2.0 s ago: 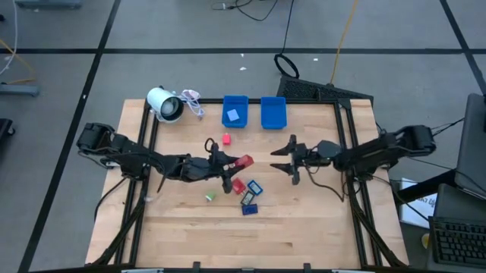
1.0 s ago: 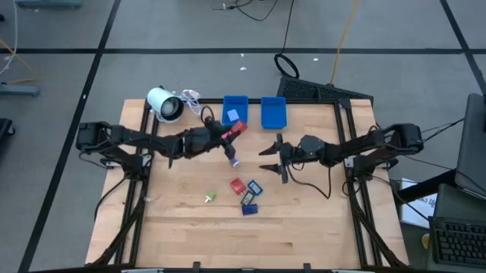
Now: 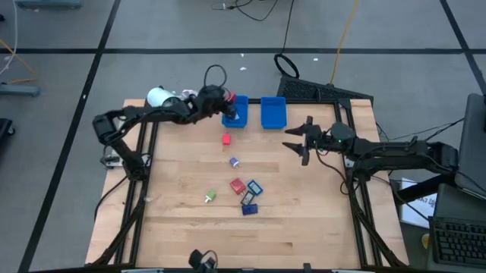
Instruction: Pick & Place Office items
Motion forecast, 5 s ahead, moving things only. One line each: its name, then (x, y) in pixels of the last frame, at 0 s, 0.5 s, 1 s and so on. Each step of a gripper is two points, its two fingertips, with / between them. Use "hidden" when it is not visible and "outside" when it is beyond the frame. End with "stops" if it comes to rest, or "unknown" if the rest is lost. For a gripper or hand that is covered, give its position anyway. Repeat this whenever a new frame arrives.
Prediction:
dark red rectangular stamp: (230, 98) (238, 105) (241, 109) stops
robot's left gripper: (227, 99)/(231, 101) (235, 108)/(240, 110) (237, 109)/(243, 111) (237, 103)/(246, 108) (226, 113)/(234, 121) (223, 134)/(231, 138) (223, 137)/(229, 140) (221, 138)/(230, 143) (220, 134)/(232, 140) (220, 137)/(231, 142) (217, 139)/(226, 143)

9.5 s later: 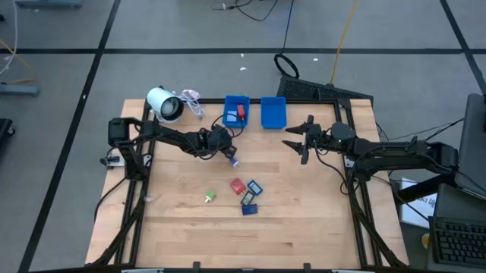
small pink stamp: hidden hidden hidden hidden hidden hidden hidden (231, 125) (231, 118) (232, 106) (233, 104)
robot's left gripper: (221, 137)/(228, 142) (221, 137)/(228, 142) (221, 138)/(228, 142) (220, 138)/(228, 143) (220, 138)/(228, 142) (221, 138)/(227, 142) (222, 139)/(227, 142) (225, 134)/(230, 138) (229, 108)/(235, 111) stops

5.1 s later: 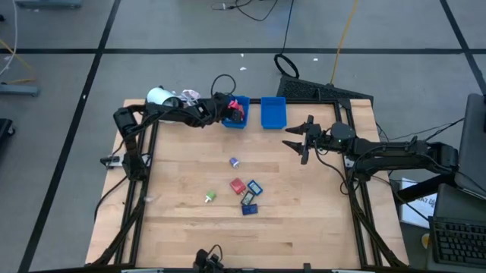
robot's left gripper: (229, 108)/(235, 110) (230, 106)/(237, 108) (235, 106)/(240, 111) (219, 153)/(223, 158) (215, 189)/(218, 197) (207, 188)/(217, 198) (205, 193)/(215, 201) (207, 189)/(215, 197) (206, 193)/(213, 199) stops
robot's right gripper: (283, 140)/(285, 130) (283, 140)/(285, 130) (283, 140)/(285, 130) (283, 140)/(285, 130) (283, 140)/(285, 130) (282, 149)/(283, 139) (282, 157)/(282, 147) stops

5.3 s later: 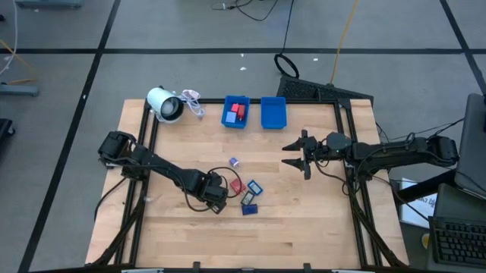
small green and white stamp: hidden hidden hidden hidden hidden hidden (230, 147) (234, 125) (238, 113) (239, 112) hidden
robot's left gripper: (207, 194)/(213, 199) (207, 193)/(213, 199) (207, 194)/(213, 199) (207, 193)/(214, 199) (209, 191)/(214, 195) (217, 177)/(222, 181) (227, 142)/(233, 146) (234, 110)/(239, 113) (238, 116)/(243, 118) (237, 113)/(242, 115) (236, 112)/(242, 115)

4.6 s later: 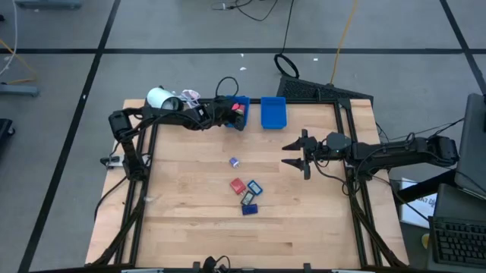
small green and white stamp: (238, 111) hidden hidden (238, 121) stops
robot's left gripper: (237, 112)/(242, 115) (236, 111)/(242, 115) (242, 123)/(246, 129) (237, 151)/(239, 160) (236, 151)/(238, 160) (235, 150)/(237, 163) (234, 157)/(235, 169) (234, 163)/(237, 173) (234, 161)/(239, 169) stops

